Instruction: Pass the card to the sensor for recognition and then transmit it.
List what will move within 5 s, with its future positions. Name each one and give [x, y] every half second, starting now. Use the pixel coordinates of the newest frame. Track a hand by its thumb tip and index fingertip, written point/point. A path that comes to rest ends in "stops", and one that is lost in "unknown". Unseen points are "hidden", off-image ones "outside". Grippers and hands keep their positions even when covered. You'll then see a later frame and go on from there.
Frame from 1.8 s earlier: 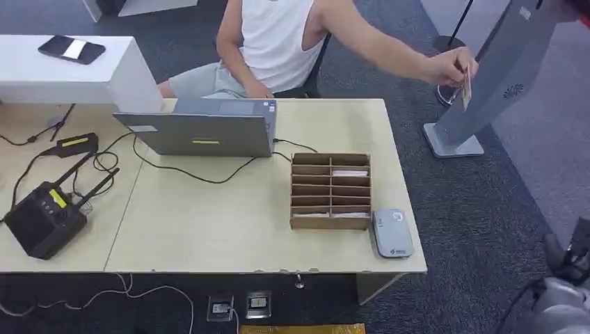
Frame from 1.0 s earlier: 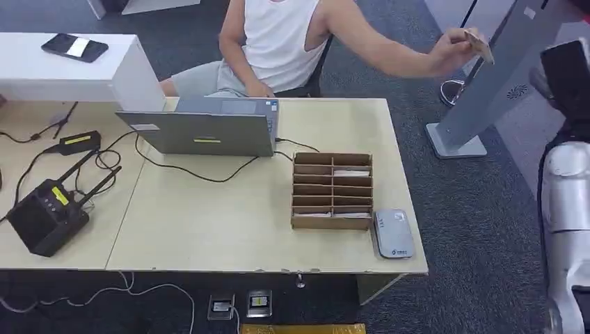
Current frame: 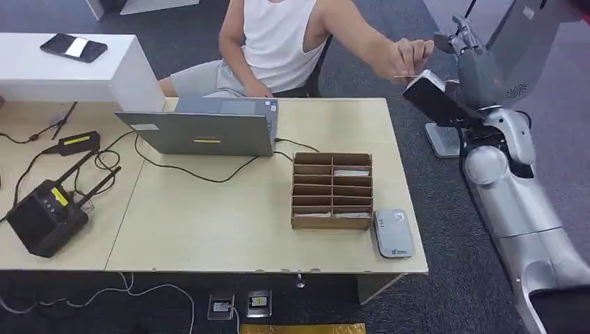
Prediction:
yellow printed card: [409, 77] [420, 79] [422, 110] [417, 162] [408, 199] [401, 217] [402, 193] [407, 145] [412, 97] hidden hidden
robot hand: [437, 81]/[435, 36] [428, 83]/[431, 56] [424, 113]/[428, 93] [421, 161]/[426, 143] [413, 194]/[418, 175] [404, 211]/[408, 191] [404, 190]/[406, 170] [408, 146]/[409, 125] [412, 102]/[411, 80] [394, 112]/[399, 81] [377, 124]/[387, 84]
human hand on the right: [407, 73]/[418, 68] [328, 79]/[330, 83] [288, 88]/[286, 96] [275, 100]/[272, 106] [270, 104]/[266, 110] [270, 105]/[266, 110] [299, 102]/[298, 106] [348, 98]/[352, 98] [396, 93]/[405, 90] [350, 108]/[356, 111] [314, 124]/[315, 132]
human hand on the left: [271, 95]/[266, 102] [269, 95]/[264, 102] [261, 95]/[255, 103] [248, 96]/[243, 104] [243, 96]/[237, 104] stops

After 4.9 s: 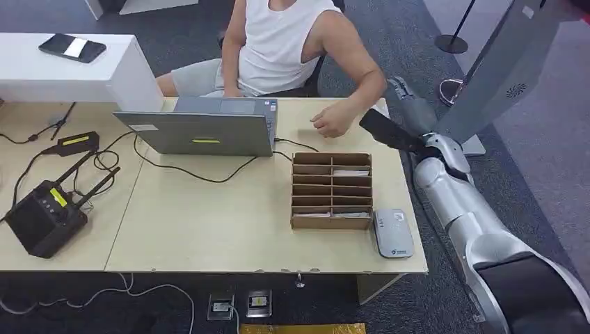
robot hand: [380, 120]/[389, 81] [366, 141]/[379, 94] [376, 180]/[390, 134] [367, 205]/[371, 162] [360, 221]/[360, 180] [358, 225]/[358, 181] [356, 229]/[356, 183] [355, 230]/[354, 184] [355, 230]/[353, 185] [354, 229]/[352, 189] [352, 228]/[350, 198]
human hand on the right: [313, 120]/[316, 127] [319, 141]/[313, 150] stops

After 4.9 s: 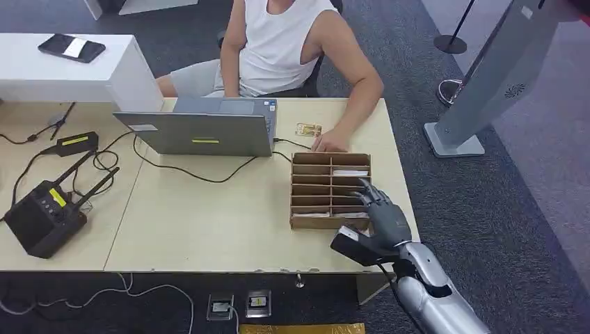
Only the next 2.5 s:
white card: [351, 217] [349, 220] [350, 218] [359, 176] [368, 135] [377, 93]
robot hand: [352, 228]/[351, 193] [349, 227]/[345, 218] [352, 222]/[343, 210] [364, 181]/[357, 165] [375, 139]/[371, 121] [386, 97]/[385, 76]
human hand on the right: [318, 141]/[312, 150] [313, 132]/[311, 140] [348, 117]/[351, 126] [352, 110]/[355, 120] [355, 103]/[359, 113] [359, 96]/[362, 107]

